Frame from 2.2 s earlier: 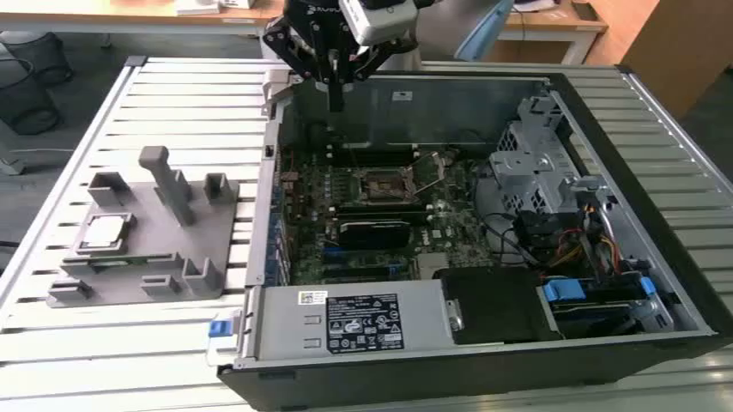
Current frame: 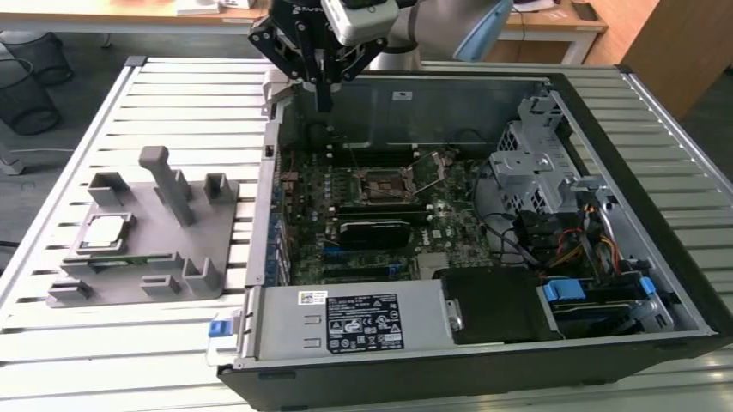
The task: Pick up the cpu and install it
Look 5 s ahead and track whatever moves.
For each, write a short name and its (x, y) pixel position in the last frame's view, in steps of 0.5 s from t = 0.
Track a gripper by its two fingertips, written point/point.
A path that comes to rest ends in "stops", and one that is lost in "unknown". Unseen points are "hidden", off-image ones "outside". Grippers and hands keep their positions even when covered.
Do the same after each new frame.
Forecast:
gripper: (327, 120)/(326, 120) (323, 120)/(323, 120) (320, 121)/(320, 121) (317, 121)/(317, 121) (314, 121)/(313, 121) (310, 121)/(310, 121) (307, 121)/(307, 121) (304, 121)/(303, 121) (300, 121)/(300, 121) (297, 121)/(296, 121) (293, 122)/(292, 122)

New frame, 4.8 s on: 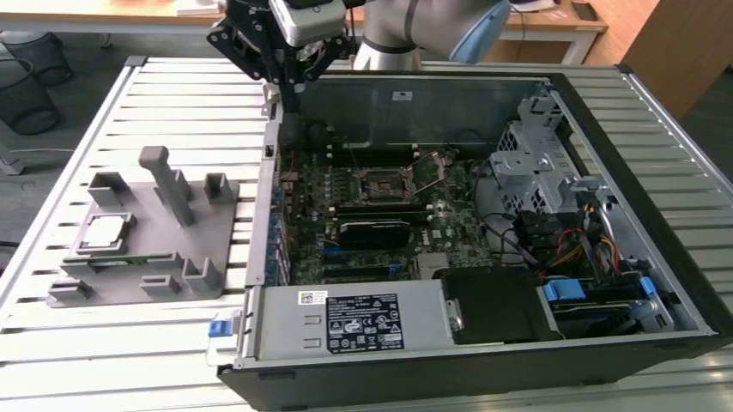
gripper: (294, 121)/(294, 121) (290, 122)/(290, 122) (286, 122)/(286, 122) (282, 122)/(281, 122) (277, 122)/(276, 122) (271, 122)/(271, 122) (266, 122)/(266, 122) (262, 123)/(261, 123) (257, 123)/(257, 123) (253, 123)/(252, 123) (247, 123)/(247, 123)

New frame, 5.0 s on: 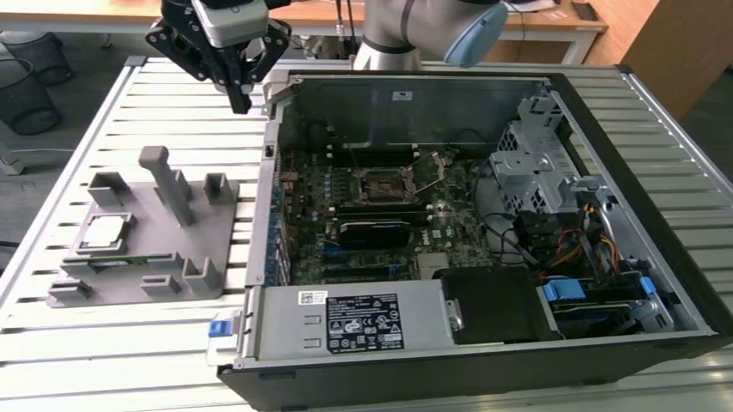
gripper: (247, 123)/(247, 123) (242, 123)/(242, 123) (237, 124)/(236, 124) (231, 124)/(231, 124) (226, 124)/(225, 124) (221, 124)/(220, 124) (216, 125)/(215, 125) (211, 125)/(210, 125) (206, 125)/(205, 125) (200, 125)/(200, 125) (195, 126)/(194, 126)

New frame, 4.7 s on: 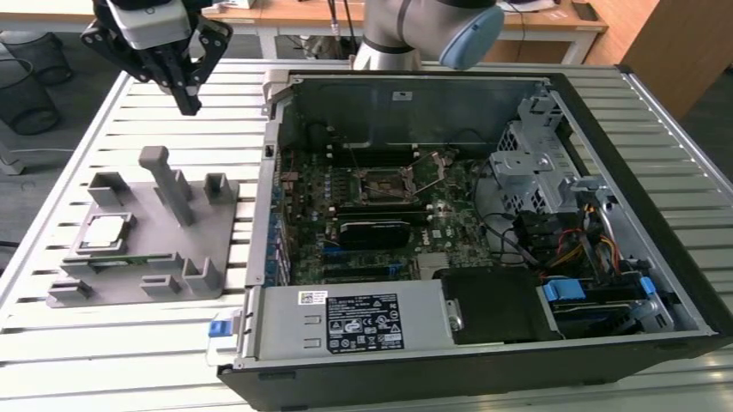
gripper: (198, 126)/(198, 126) (193, 126)/(192, 126) (188, 126)/(187, 126) (182, 126)/(182, 126) (177, 127)/(176, 127) (172, 127)/(171, 127) (167, 127)/(166, 127) (161, 128)/(161, 128) (156, 128)/(155, 128) (150, 128)/(149, 128) (144, 129)/(143, 129)

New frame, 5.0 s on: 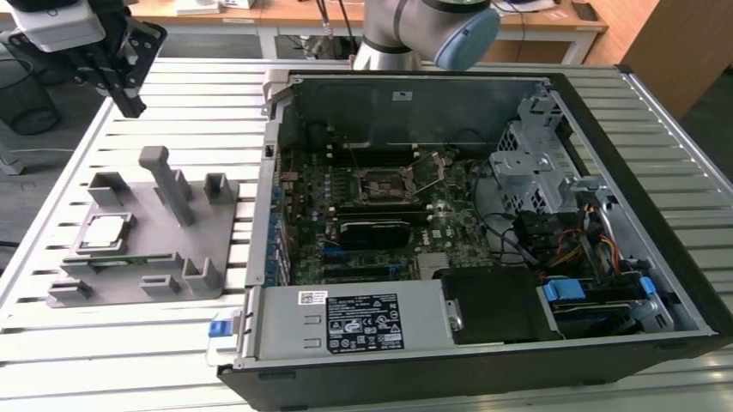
gripper: (144, 129)/(143, 129) (138, 129)/(137, 129) (132, 129)/(131, 129) (125, 130)/(125, 129) (118, 130)/(118, 130) (110, 130)/(110, 130) (104, 131)/(103, 131) (98, 131)/(98, 131) (93, 134)/(92, 134) (87, 138)/(87, 138) (79, 141)/(78, 141)

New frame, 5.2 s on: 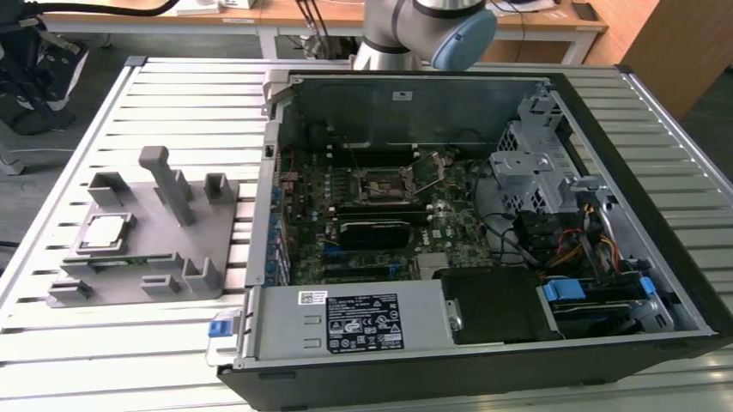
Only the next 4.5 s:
gripper: (74, 141)/(74, 141) (64, 142)/(63, 142) (53, 142)/(53, 142) (44, 143)/(43, 143) (36, 143)/(35, 143) (31, 144)/(31, 144) (30, 144)/(30, 144) (31, 146)/(30, 145) (31, 148)/(30, 148) (34, 153)/(33, 153)

